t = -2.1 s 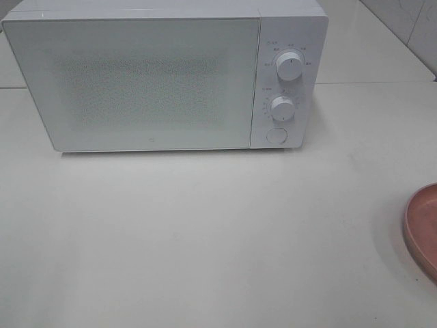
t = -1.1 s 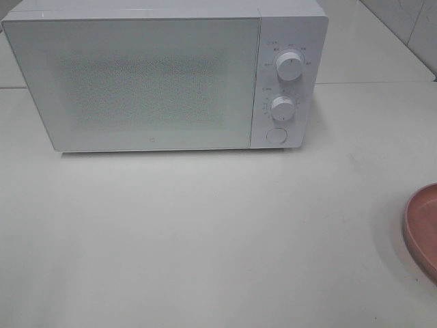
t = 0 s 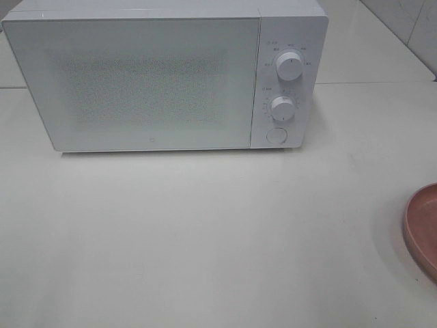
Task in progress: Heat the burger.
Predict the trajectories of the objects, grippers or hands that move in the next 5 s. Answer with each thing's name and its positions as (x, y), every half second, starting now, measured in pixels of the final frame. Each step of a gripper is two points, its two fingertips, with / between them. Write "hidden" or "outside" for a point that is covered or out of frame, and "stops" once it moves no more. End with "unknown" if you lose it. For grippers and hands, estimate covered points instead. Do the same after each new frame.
black robot gripper: outside outside (410, 130)/(418, 134) (378, 135)/(386, 138) (347, 141)/(355, 143) (312, 144)/(320, 145) (292, 132)/(299, 134) (300, 131)/(307, 135) (300, 144)/(305, 149) (300, 156)/(303, 163) (292, 152)/(293, 158)

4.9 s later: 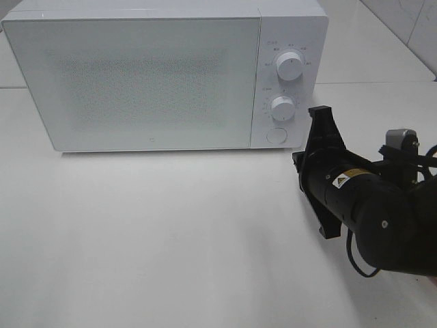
white microwave door: (140, 85) (140, 85) (140, 85) (140, 85) (140, 85) (140, 85) (138, 89) (130, 111) (94, 142) (68, 160) (54, 166)
black robot gripper: (294, 154)/(296, 161) (284, 143)/(285, 149) (279, 136)/(279, 142) (276, 133)/(277, 139) (274, 132)/(274, 138) (274, 130)/(275, 136) (274, 129)/(275, 135) (271, 130)/(272, 136) (270, 131)/(271, 137) (269, 133)/(270, 139) (267, 138)/(269, 144)

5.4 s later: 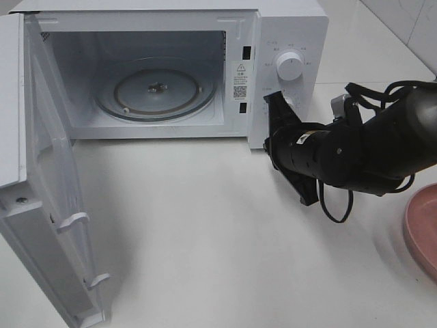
black robot gripper: (266, 142)/(268, 148) (257, 186)/(262, 189) (280, 236)/(288, 235) (341, 225)/(349, 224) (402, 213)/(410, 213) (419, 209)/(435, 208) (407, 210)/(436, 205) (403, 224)/(436, 216) (398, 241)/(436, 231) (396, 259)/(436, 247) (391, 262)/(434, 250)

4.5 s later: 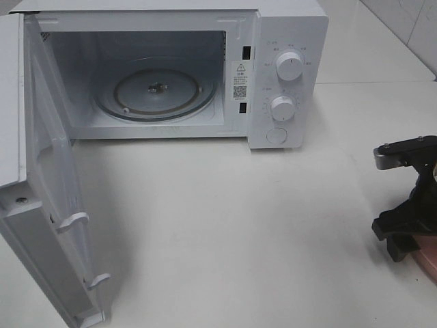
pink plate: (432, 231) (432, 231) (433, 232) (436, 232) hidden hidden hidden hidden (434, 222) (424, 224) (411, 220)
burger: hidden hidden hidden hidden hidden hidden hidden hidden hidden (430, 197) (415, 191)
black robot gripper: (396, 259)/(436, 247) (391, 262)/(434, 250) (407, 261)/(425, 254) (419, 262)/(429, 256) (432, 256)/(436, 250) (436, 254)/(436, 248) (436, 253)/(436, 247) (436, 256)/(436, 249) (436, 250)/(436, 242) (436, 241)/(436, 247) (436, 218)/(436, 229)

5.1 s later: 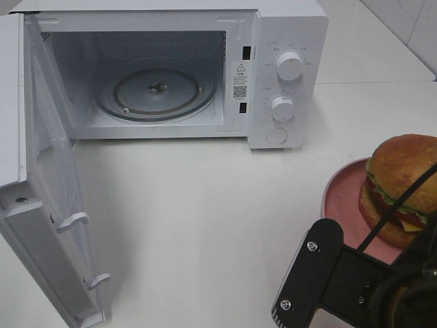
pink plate: (408, 219) (378, 202) (343, 204) (293, 210) (268, 198) (258, 203) (248, 207) (239, 189) (223, 171) (205, 156) (187, 140)
burger: (411, 190) (375, 164) (328, 162) (274, 168) (247, 161) (235, 170) (222, 178) (217, 159) (205, 139) (187, 126) (169, 110)
black robot gripper: (436, 213)/(436, 224) (408, 193)/(408, 206) (369, 189)/(369, 203) (326, 191)/(329, 206) (298, 176)/(302, 193) (292, 174)/(296, 191) (285, 173)/(289, 190) (282, 149)/(286, 167) (271, 132)/(275, 150) (244, 118)/(249, 135) (222, 102)/(226, 119)

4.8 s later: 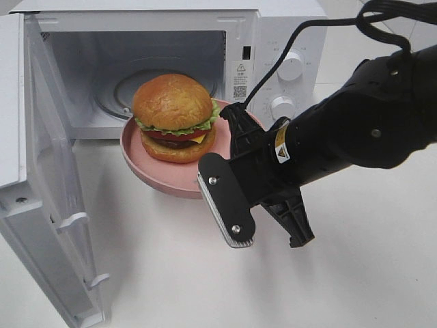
pink plate: (193, 148) (179, 128) (169, 123) (159, 112) (147, 94) (147, 92) (152, 90) (157, 84) stops
burger: (175, 118) (160, 99) (151, 98) (142, 85) (134, 68) (134, 67) (141, 64) (145, 62) stops
black robot gripper: (229, 109)/(234, 126) (210, 91)/(214, 108) (194, 88)/(199, 105) (181, 77)/(186, 94) (168, 61)/(173, 77) (166, 60)/(171, 76) (169, 60)/(173, 75) (172, 58)/(175, 73) (171, 57)/(172, 88) (169, 55)/(168, 107) (171, 49)/(172, 125)

